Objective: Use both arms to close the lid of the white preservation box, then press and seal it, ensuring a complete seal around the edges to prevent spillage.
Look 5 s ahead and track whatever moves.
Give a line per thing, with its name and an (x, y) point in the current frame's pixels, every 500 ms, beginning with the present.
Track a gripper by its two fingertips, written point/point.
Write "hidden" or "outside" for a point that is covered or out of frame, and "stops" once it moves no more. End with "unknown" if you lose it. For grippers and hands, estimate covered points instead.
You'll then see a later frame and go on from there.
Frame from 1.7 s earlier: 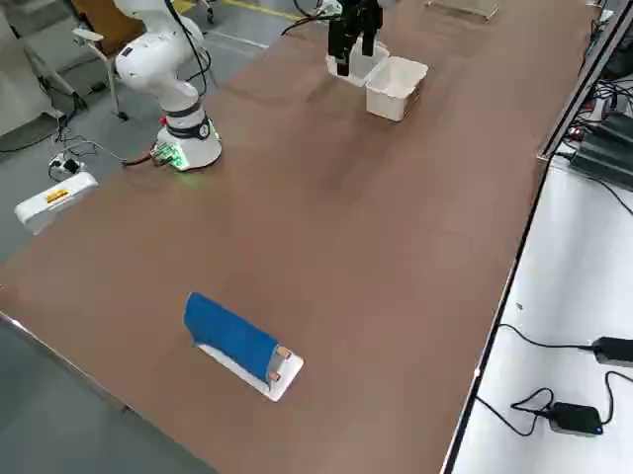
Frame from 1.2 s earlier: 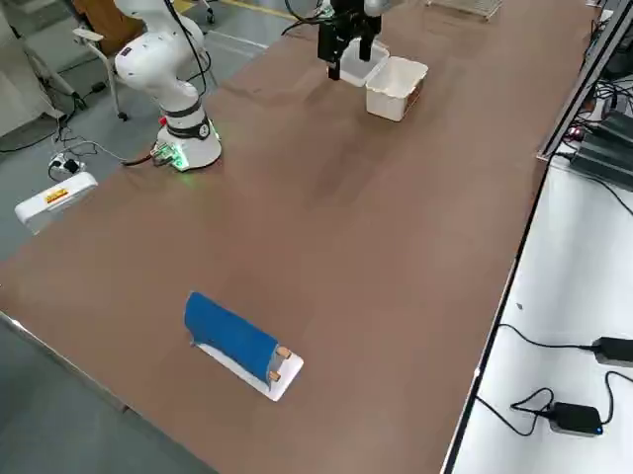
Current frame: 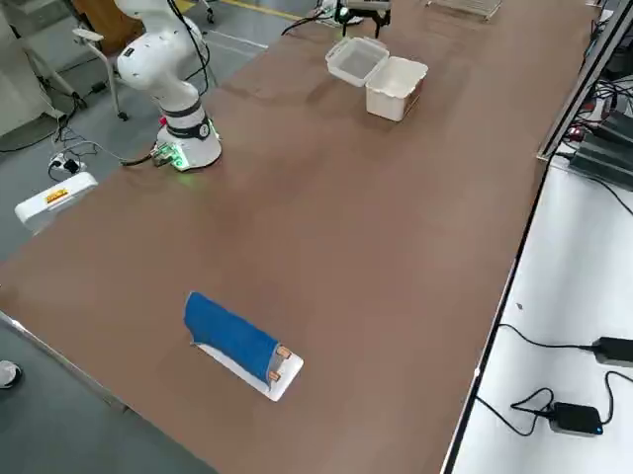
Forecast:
translucent white box lid: (357, 61) (357, 61) (357, 61) (357, 61) (357, 61) (358, 62) (359, 62) (360, 61) (363, 58) (369, 53) (375, 49)
left gripper: (343, 37)/(377, 38) (334, 37)/(364, 39) (325, 37)/(352, 40) (324, 43)/(348, 46) (326, 49)/(347, 53) (331, 52)/(344, 56) (335, 52)/(343, 54) (339, 51)/(343, 52) (348, 46)/(351, 47) (362, 39)/(365, 40) (375, 32)/(378, 33)

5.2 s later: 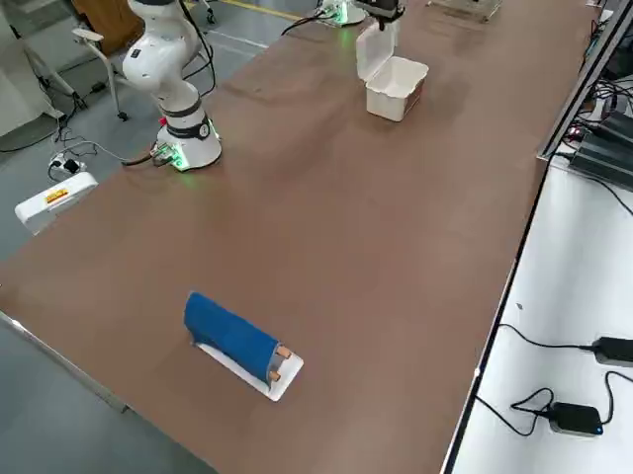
translucent white box lid: (377, 47) (381, 54) (387, 60) (394, 64) (399, 69) stops
left gripper: (381, 30)/(384, 31) (397, 42)/(403, 44) (403, 46)/(412, 49) (402, 46)/(414, 49) (402, 50)/(414, 52) (403, 66)/(408, 66) (405, 72)/(408, 72) (407, 73)/(410, 73) stops
right gripper: outside outside outside outside (447, 26)/(450, 27) (430, 39)/(433, 40) (421, 47)/(424, 48) (418, 50)/(421, 51) stops

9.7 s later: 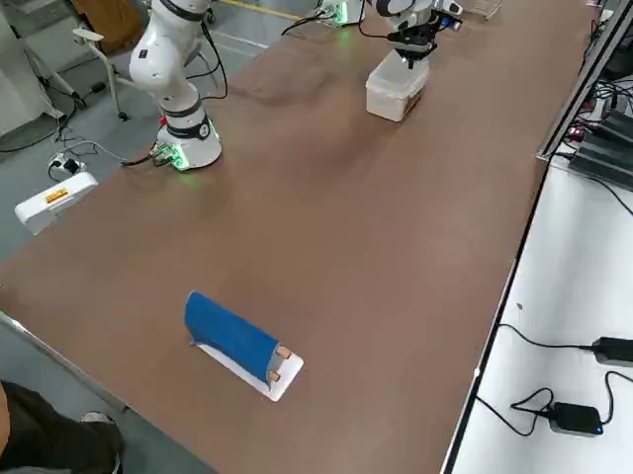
left gripper: (409, 68)/(412, 68) (409, 68)/(412, 68) (409, 68)/(412, 68) (409, 68)/(412, 68) (406, 72)/(409, 72) (400, 81)/(403, 82) (388, 99)/(391, 100) stops
right gripper: (411, 57)/(414, 58) (413, 57)/(416, 58) (415, 54)/(418, 55) (419, 47)/(422, 48) (417, 44)/(420, 45) (413, 46)/(416, 47) (405, 55)/(408, 56) (402, 62)/(405, 63) (400, 68)/(403, 69) stops

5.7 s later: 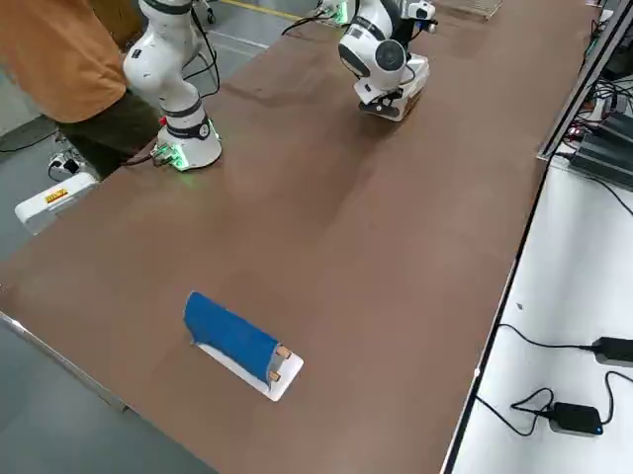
left gripper: (385, 98)/(388, 99) (384, 97)/(387, 98) (384, 97)/(387, 98) (385, 96)/(388, 97) (388, 94)/(391, 95) (390, 93)/(393, 94) (414, 80)/(417, 81) (416, 83)/(419, 84) (414, 90)/(417, 92) (411, 95)/(414, 97) (409, 93)/(412, 95)
right gripper: (400, 69)/(403, 70) (400, 69)/(403, 70) (400, 69)/(403, 70) (404, 65)/(407, 66) (410, 60)/(413, 61) (415, 55)/(418, 56) (432, 34)/(435, 35) outside outside outside outside

